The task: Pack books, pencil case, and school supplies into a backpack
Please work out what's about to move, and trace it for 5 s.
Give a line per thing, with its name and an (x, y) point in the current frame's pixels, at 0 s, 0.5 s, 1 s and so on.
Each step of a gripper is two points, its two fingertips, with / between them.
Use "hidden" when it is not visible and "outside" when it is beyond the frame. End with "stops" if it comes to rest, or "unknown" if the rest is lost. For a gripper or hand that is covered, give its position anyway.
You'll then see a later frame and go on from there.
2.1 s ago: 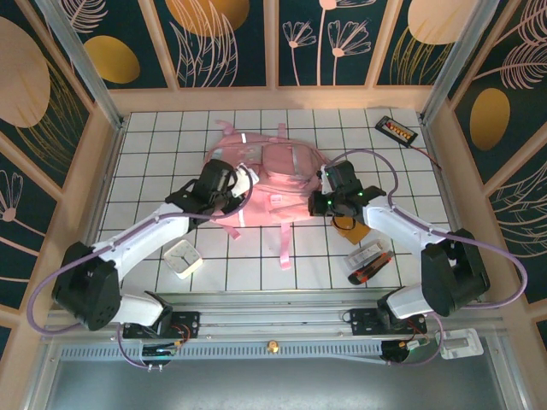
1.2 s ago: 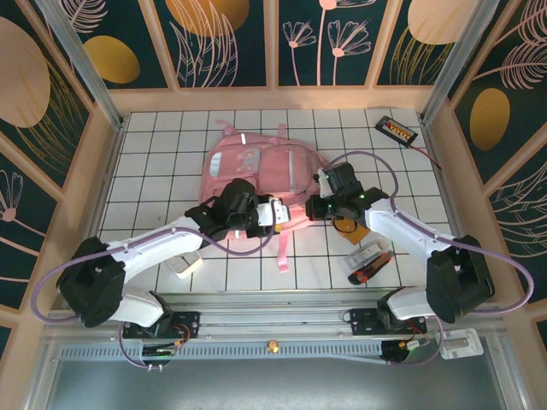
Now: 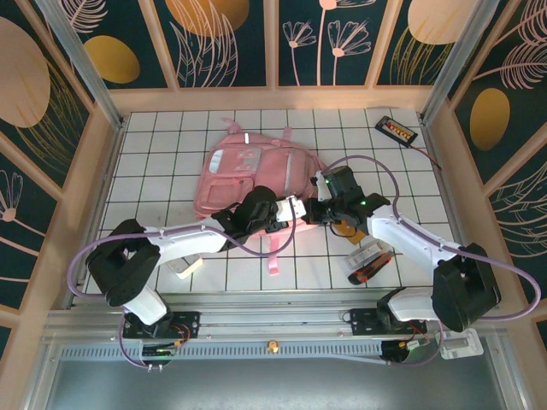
pink backpack: (258, 184) (255, 188) (256, 178) (258, 169) (259, 163) (258, 163) (258, 164) stops
robot's left gripper: (289, 202)/(289, 202) (273, 211)/(273, 211) (265, 196)/(265, 196) (235, 168)/(246, 186) (244, 182)/(253, 201) (250, 194)/(256, 213) (256, 205)/(256, 205) (258, 203)/(258, 204) (252, 188)/(260, 206) (270, 188)/(274, 207) (279, 195)/(280, 200)
robot's right gripper: (303, 214)/(303, 214) (314, 207)/(314, 207) (309, 203)/(309, 203) (266, 207)/(266, 207) (269, 209)/(269, 209) (268, 210)/(269, 210) (274, 208)/(274, 208) (301, 195)/(301, 195) (304, 198)/(304, 198) stops

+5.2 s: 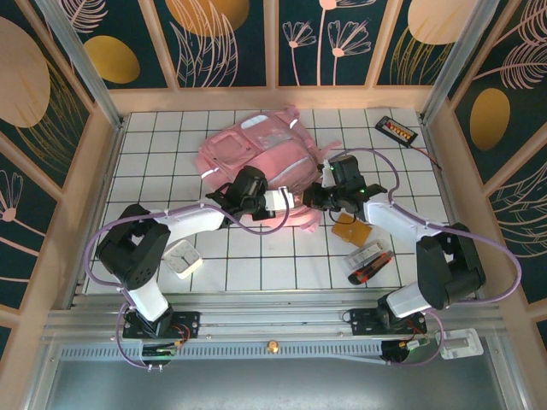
pink backpack: (262, 167) (262, 167) (262, 169) (262, 173) (263, 176) (263, 176) (262, 176) stops
robot's left gripper: (281, 198)/(281, 199) (281, 204)/(281, 204) (282, 206)/(282, 206) (278, 208)/(278, 208) (275, 209)/(275, 209) (275, 209)/(275, 209) (274, 210)/(274, 210) (272, 212)/(272, 212) (270, 204)/(270, 204) (269, 197)/(269, 197) (270, 196)/(270, 196)
robot's right gripper: (305, 199)/(305, 199) (303, 205)/(303, 205) (302, 206)/(302, 207) (310, 205)/(310, 205) (321, 206)/(321, 206) (304, 203)/(318, 201) (297, 205)/(310, 202) (293, 210)/(301, 207) (289, 213)/(298, 209) (289, 203)/(297, 200) (292, 201)/(292, 201)

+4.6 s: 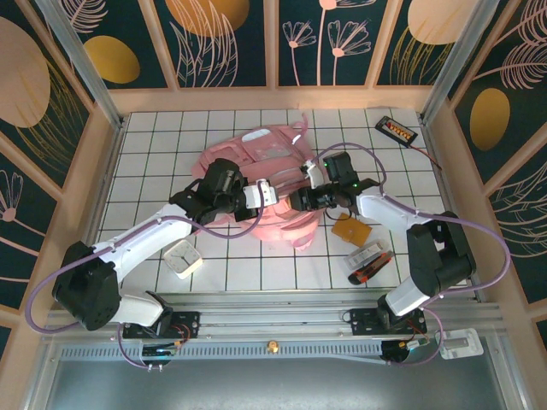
pink backpack: (260, 180) (260, 180) (261, 182) (259, 182) (258, 182) (260, 182) (269, 182) (274, 183) (260, 188) (256, 189) (256, 189)
robot's left gripper: (269, 197)/(269, 197) (270, 196)/(270, 196) (263, 199)/(263, 199) (263, 200)/(263, 201) (263, 201)/(263, 201) (263, 201)/(263, 201) (263, 201)/(263, 201) (262, 194)/(262, 194) (277, 203)/(280, 227) (274, 211)/(274, 211) (270, 211)/(270, 211)
robot's right gripper: (290, 203)/(295, 201) (294, 201)/(294, 201) (322, 200)/(322, 200) (287, 207)/(301, 202) (286, 208)/(298, 201) (287, 206)/(297, 200) (291, 203)/(291, 203) (323, 199)/(324, 199) (287, 214)/(288, 214) (285, 218)/(285, 218) (282, 218)/(291, 212)

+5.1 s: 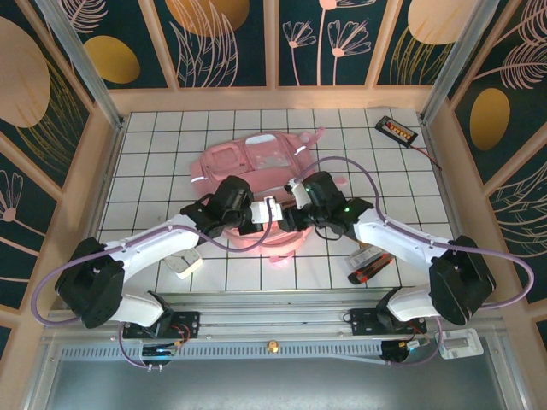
robot's right gripper: (280, 220)/(289, 215) (275, 224)/(283, 220) (276, 222)/(276, 222) (302, 217)/(302, 217) (295, 220)/(305, 217) (276, 223)/(286, 218) (272, 223)/(280, 217) (277, 219)/(279, 218) (285, 216)/(285, 216) (293, 214)/(293, 214) (296, 218)/(297, 218)

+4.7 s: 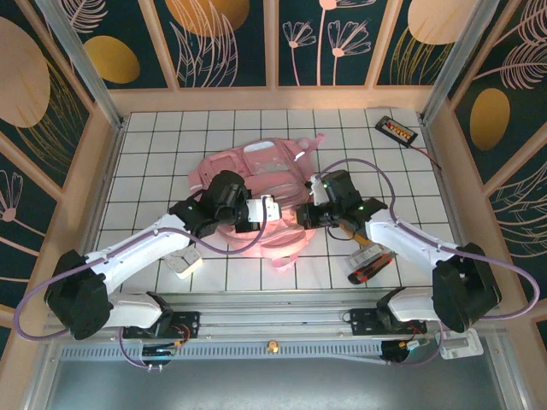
robot's left gripper: (271, 209)/(271, 209) (270, 210)/(270, 211) (267, 211)/(267, 212) (254, 170)/(265, 199) (256, 191)/(261, 220) (262, 208)/(262, 208) (264, 208)/(264, 208) (267, 212)/(267, 212) (257, 188)/(266, 219) (238, 170)/(263, 177) (204, 187)/(225, 180)
robot's right gripper: (298, 217)/(298, 217) (300, 216)/(300, 216) (311, 213)/(312, 213) (284, 216)/(285, 216) (273, 222)/(273, 222) (279, 223)/(280, 223) (310, 203)/(310, 203) (322, 184)/(323, 183) (328, 160)/(349, 158) (292, 182)/(305, 185) (283, 201)/(296, 203)

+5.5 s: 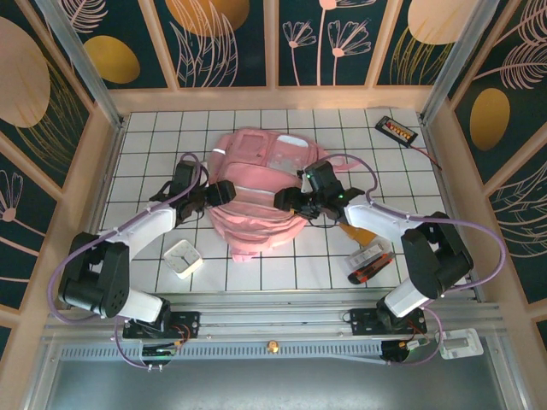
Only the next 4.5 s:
pink backpack: (262, 189) (268, 189) (273, 191) (272, 191) (274, 192) stops
robot's left gripper: (216, 194)/(233, 188) (225, 194)/(234, 190) (238, 203)/(244, 201) (237, 204)/(243, 202) (219, 185)/(239, 190) (239, 206)/(251, 216) (243, 212)/(253, 220) (252, 211)/(252, 211) (254, 209)/(254, 210) (254, 204)/(254, 204)
robot's right gripper: (276, 204)/(290, 208) (282, 201)/(292, 206) (290, 199)/(297, 206) (293, 196)/(293, 196) (297, 181)/(297, 182) (297, 175)/(297, 176) (296, 175)/(297, 176) (295, 174)/(296, 174) (290, 168)/(296, 179) (280, 172)/(288, 184)

